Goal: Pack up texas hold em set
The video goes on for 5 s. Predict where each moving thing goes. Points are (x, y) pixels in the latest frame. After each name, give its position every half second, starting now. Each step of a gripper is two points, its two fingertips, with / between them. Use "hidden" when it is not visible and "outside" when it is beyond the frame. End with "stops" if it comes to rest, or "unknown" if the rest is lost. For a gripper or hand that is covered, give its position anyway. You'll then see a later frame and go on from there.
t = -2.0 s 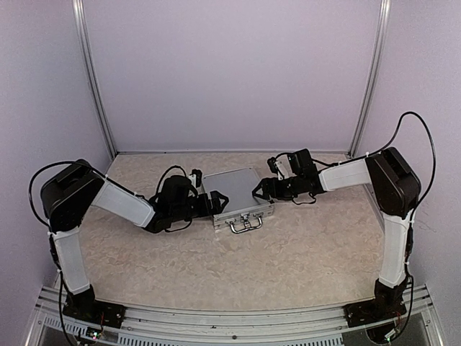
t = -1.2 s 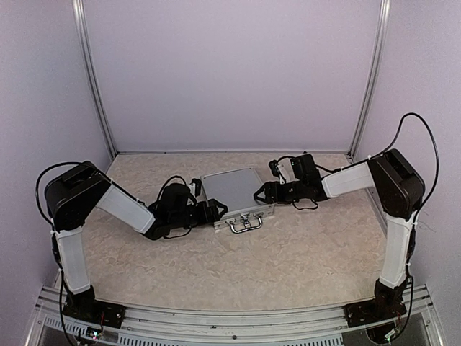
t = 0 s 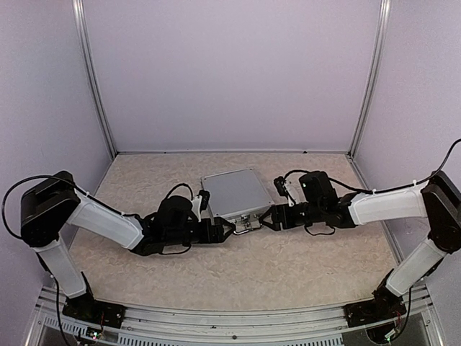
robot's left gripper: (216, 230)/(235, 228) (210, 229)/(232, 228) (206, 229)/(228, 228) (204, 231)/(226, 230) stops
robot's right gripper: (259, 221)/(274, 218) (244, 226)/(261, 223) (236, 226)/(253, 224) (233, 228)/(250, 226) (233, 228)/(250, 226) (229, 220)/(244, 220) (235, 223)/(249, 220) (258, 219)/(258, 219) (252, 228)/(253, 228) (249, 224)/(249, 223) (248, 222)/(248, 222)

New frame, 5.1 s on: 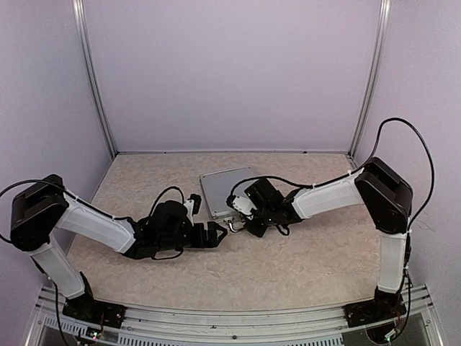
robot's left gripper: (204, 233)/(226, 232) (204, 233)/(227, 232) (204, 233)/(226, 232) (202, 236)/(225, 235) (202, 236)/(225, 235) (208, 239)/(230, 238) (202, 237)/(225, 236) (189, 221)/(211, 220) (187, 194)/(208, 189) (205, 193)/(222, 187) (211, 192)/(228, 187)
robot's right gripper: (249, 222)/(249, 222) (249, 223)/(250, 222) (247, 199)/(248, 197) (246, 213)/(261, 197) (250, 216)/(268, 199) (247, 228)/(265, 214) (247, 219)/(267, 204) (269, 191)/(292, 181) (274, 181)/(293, 184) (258, 184)/(274, 187) (253, 192)/(268, 193)

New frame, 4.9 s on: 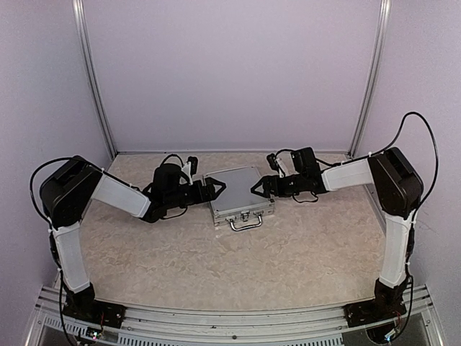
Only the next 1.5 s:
silver poker case: (238, 195) (244, 198) (247, 201) (247, 201)
robot's left gripper: (209, 192)/(226, 187) (215, 194)/(233, 190) (206, 195)/(226, 192) (147, 177)/(171, 172)
robot's right gripper: (251, 191)/(266, 191) (256, 199)/(273, 198) (262, 195)/(283, 192) (316, 163)/(342, 161)

